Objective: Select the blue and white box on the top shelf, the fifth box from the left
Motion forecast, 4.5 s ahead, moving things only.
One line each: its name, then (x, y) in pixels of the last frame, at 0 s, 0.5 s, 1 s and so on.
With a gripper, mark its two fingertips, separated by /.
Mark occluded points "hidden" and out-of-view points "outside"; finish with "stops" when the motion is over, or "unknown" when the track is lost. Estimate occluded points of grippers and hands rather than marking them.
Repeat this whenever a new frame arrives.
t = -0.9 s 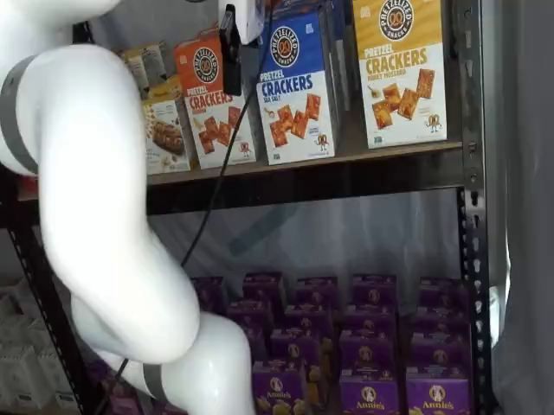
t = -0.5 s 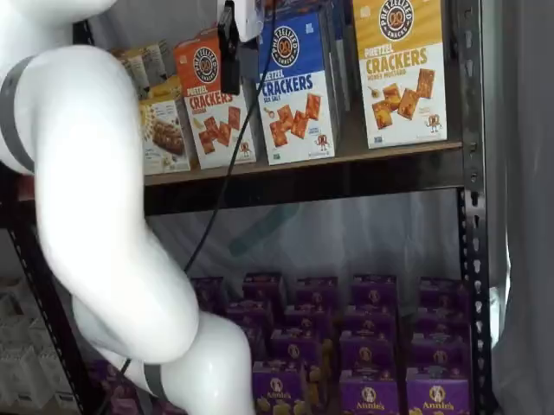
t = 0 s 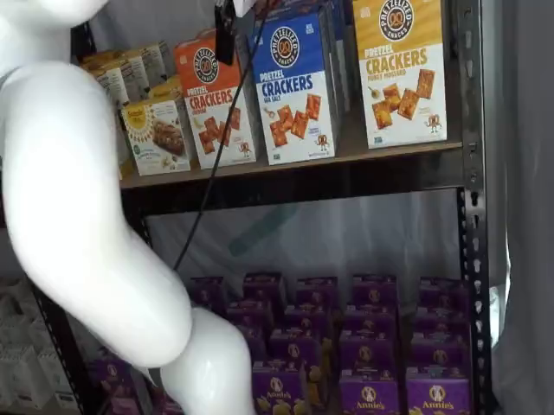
blue and white pretzel crackers box: (294, 87) (294, 87) (294, 87) (294, 87) (294, 87) (293, 88) (292, 90) (292, 91) (289, 92) (270, 93)
robot gripper: (224, 63)/(245, 51) (229, 35)/(249, 26) (250, 41)/(268, 33) (266, 50)/(283, 42) (273, 56)/(288, 48) (273, 59)/(286, 53) (273, 62)/(283, 58) (273, 63)/(283, 59) (270, 63)/(280, 59) (253, 61)/(264, 57)

